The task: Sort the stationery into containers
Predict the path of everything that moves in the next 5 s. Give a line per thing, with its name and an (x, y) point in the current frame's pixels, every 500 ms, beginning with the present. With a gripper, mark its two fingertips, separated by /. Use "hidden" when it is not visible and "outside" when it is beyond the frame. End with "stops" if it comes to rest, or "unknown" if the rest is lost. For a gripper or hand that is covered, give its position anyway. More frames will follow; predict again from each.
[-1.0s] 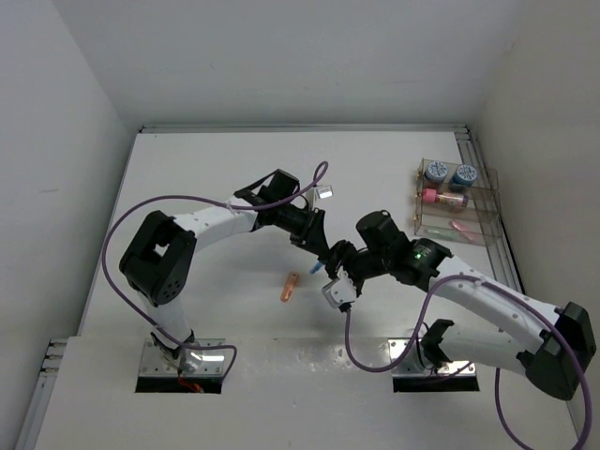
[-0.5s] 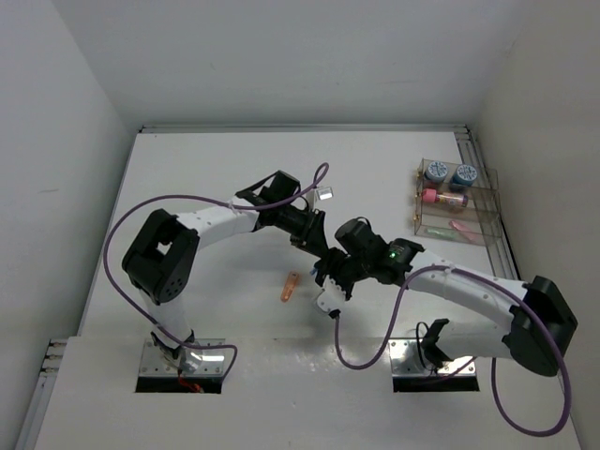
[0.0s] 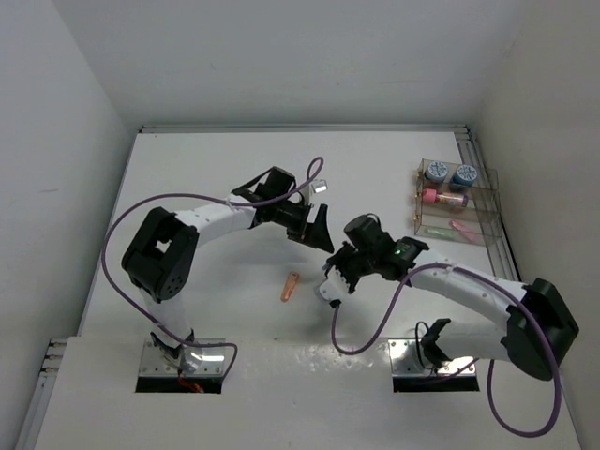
blue translucent stationery piece: (329, 264) (411, 242) (433, 228) (434, 227) (443, 231) hidden (443, 232) (443, 232) (443, 232) hidden (441, 232)
orange translucent stationery piece: (290, 286) (290, 286) (290, 286) (290, 286) (290, 286) (290, 286) hidden (291, 289) (297, 282) (367, 227) (422, 205)
robot's left gripper: (318, 247)/(334, 251) (295, 228)/(313, 231) (283, 236)/(305, 241) (277, 249)/(298, 259) (245, 225)/(267, 224) (214, 215)/(234, 210) (215, 219)/(234, 215) (216, 223)/(234, 218) (218, 225)/(235, 220) (230, 205)/(250, 209) (238, 183)/(261, 193)
robot's right gripper: (329, 263)/(327, 262) (421, 231)/(420, 229) (442, 222)/(442, 220) (441, 228)/(440, 212) (344, 275)/(336, 262) (296, 282)/(285, 271) (297, 290)/(283, 278) (294, 287)/(287, 281) (303, 279)/(299, 275) (400, 214)/(401, 208) (450, 210)/(451, 205)

